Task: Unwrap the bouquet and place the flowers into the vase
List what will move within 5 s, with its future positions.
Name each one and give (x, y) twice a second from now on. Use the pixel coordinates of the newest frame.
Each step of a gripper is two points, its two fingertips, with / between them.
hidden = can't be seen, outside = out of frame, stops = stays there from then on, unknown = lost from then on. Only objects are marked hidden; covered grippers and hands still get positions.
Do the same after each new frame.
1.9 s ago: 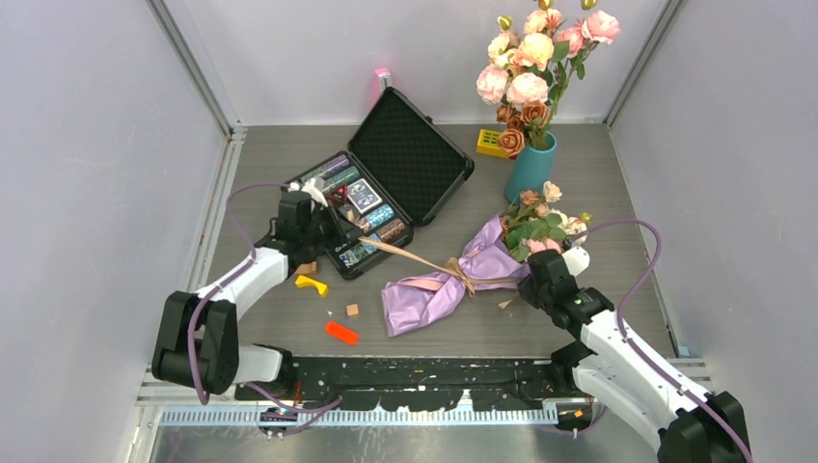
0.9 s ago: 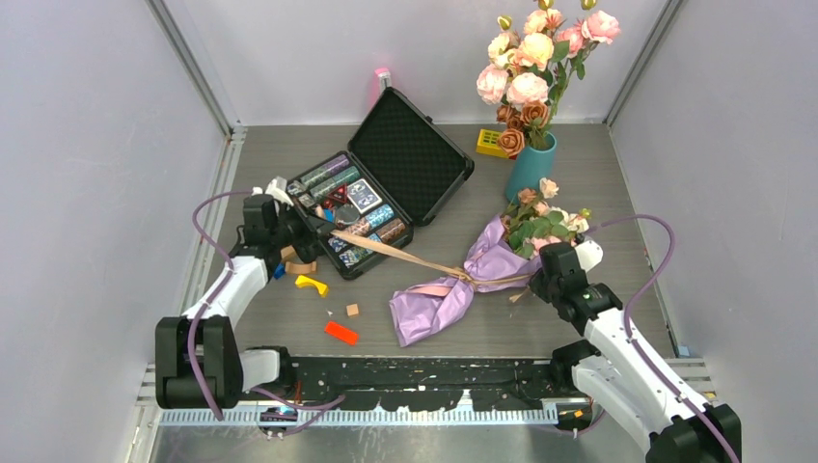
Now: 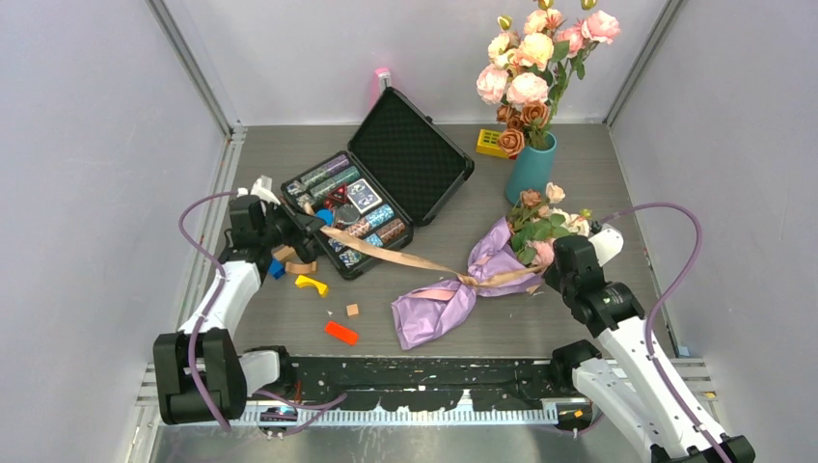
tan ribbon: (436, 266) (440, 269) (447, 272) (458, 275) (467, 280) (469, 285) stops
robot's left gripper: (322, 222)/(323, 221) (314, 223)/(314, 223) (306, 216)/(306, 216) (289, 236)/(309, 224) (303, 241)/(332, 234) (344, 236)/(373, 239) (394, 253)/(419, 262) (406, 271)/(429, 279) (405, 276)/(427, 284) (406, 289)/(424, 297) (411, 295)/(413, 296)
robot's right gripper: (554, 269)/(554, 269) (571, 256)/(572, 256) (608, 251)/(608, 251) (616, 250)/(646, 277) (623, 242)/(657, 271) (648, 231)/(688, 261) (516, 243)/(536, 247) (484, 259)/(500, 264) (462, 280)/(473, 281) (473, 278)/(486, 280) (485, 286)/(485, 286)

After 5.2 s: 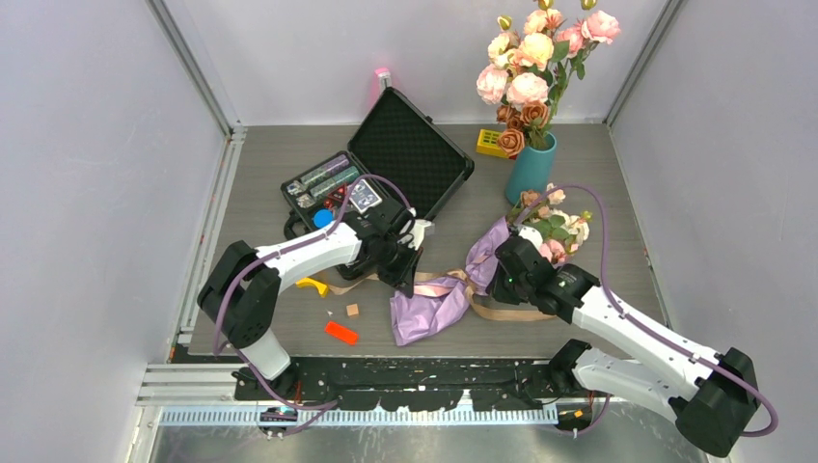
robot's right gripper: (489, 291)/(489, 291) (467, 288)/(479, 291) (457, 284)/(472, 287) (468, 292)/(471, 292) (467, 295)/(468, 295) (483, 306)/(483, 306) (483, 296)/(499, 298) (473, 277)/(482, 277) (461, 280)/(465, 280) (468, 287)/(472, 287) (472, 288)/(472, 288)

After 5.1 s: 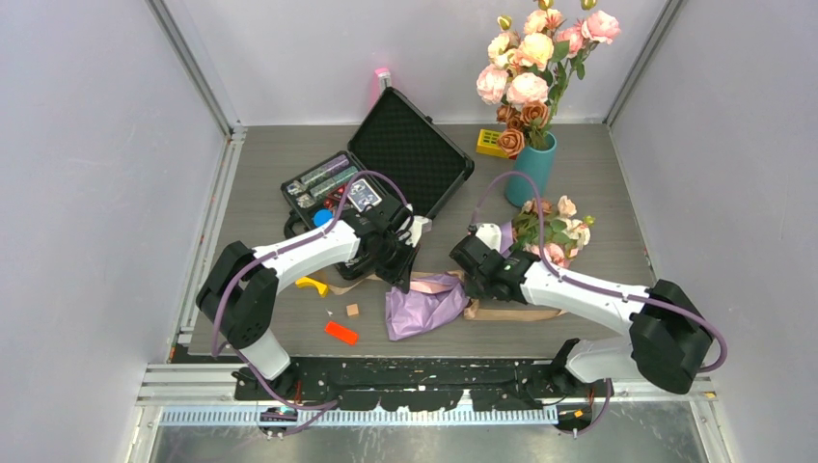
robot's right gripper: (474, 288)/(474, 288) (492, 286)/(492, 286) (467, 283)/(470, 283) (468, 283)/(471, 283) (465, 280)/(470, 280) (466, 274)/(467, 274) (479, 268)/(479, 268) (498, 272)/(498, 272) (484, 279)/(486, 279) (448, 267)/(461, 266) (449, 253)/(465, 251)

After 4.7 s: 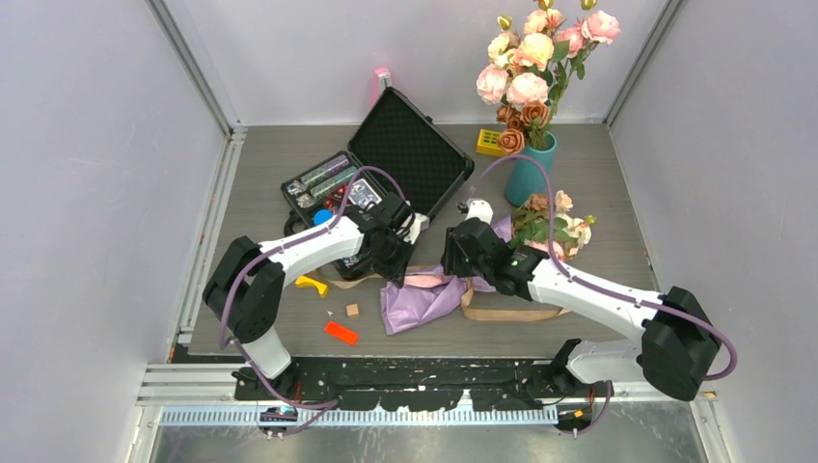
bouquet in purple wrapping: (489, 265) (489, 265) (489, 265) (487, 263) (489, 266) (491, 272) (492, 276) (492, 279) stops
robot's left gripper: (401, 285)/(402, 285) (401, 285)/(402, 285) (402, 285)/(402, 286) (398, 286)/(399, 286) (396, 290)/(397, 290) (397, 290)/(398, 290) (394, 284)/(402, 288) (420, 271)/(437, 279) (467, 295)/(480, 297) (469, 294)/(476, 294) (468, 291)/(475, 291)
robot's right gripper: (444, 260)/(458, 259) (444, 253)/(461, 251) (446, 261)/(454, 260) (458, 251)/(458, 251) (478, 269)/(478, 269) (495, 279)/(495, 279) (489, 280)/(489, 280) (472, 277)/(472, 277) (475, 281)/(475, 281) (480, 278)/(480, 278) (484, 280)/(484, 280)

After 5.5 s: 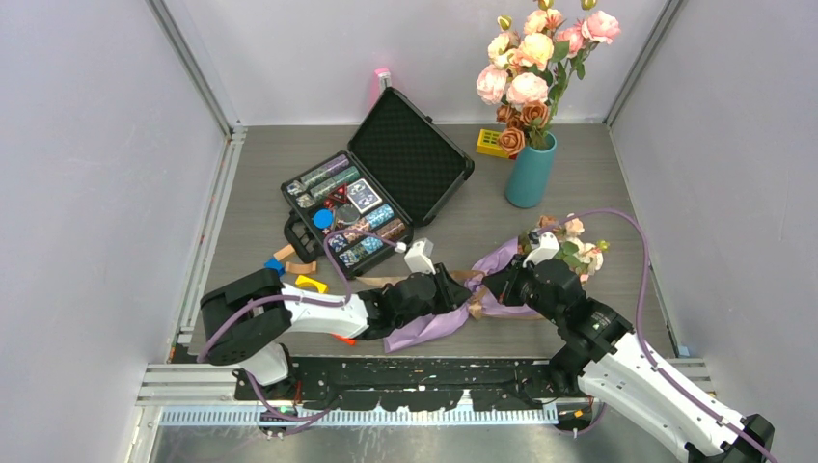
robot's left gripper: (464, 292)/(470, 291) (465, 295)/(471, 294) (467, 297)/(474, 295) (474, 295)/(479, 294) (480, 292)/(487, 290) (482, 294)/(488, 292) (482, 289)/(483, 289) (477, 279)/(477, 279) stops
robot's right gripper: (485, 280)/(485, 280) (485, 280)/(485, 280) (485, 281)/(485, 281) (479, 283)/(479, 283) (471, 288)/(471, 288) (471, 289)/(471, 289) (472, 290)/(472, 290) (469, 300)/(469, 300) (460, 301)/(476, 298) (476, 302)/(488, 301) (470, 305)/(481, 306)

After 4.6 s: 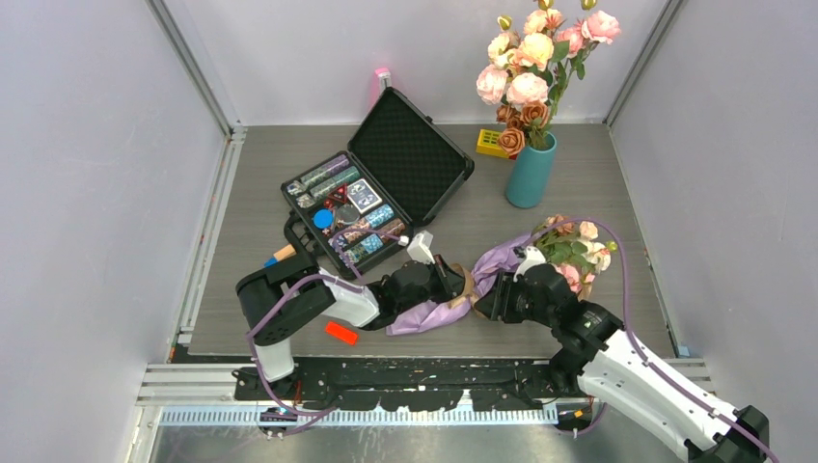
robot's right gripper: (475, 306)/(487, 306) (470, 304)/(477, 305) (481, 299)/(481, 299) (482, 301)/(487, 302) (476, 293)/(482, 294) (461, 296)/(464, 296) (466, 292)/(468, 292) (470, 292)/(474, 292) (472, 294)/(477, 294) (473, 297)/(477, 297) (467, 310)/(470, 310)

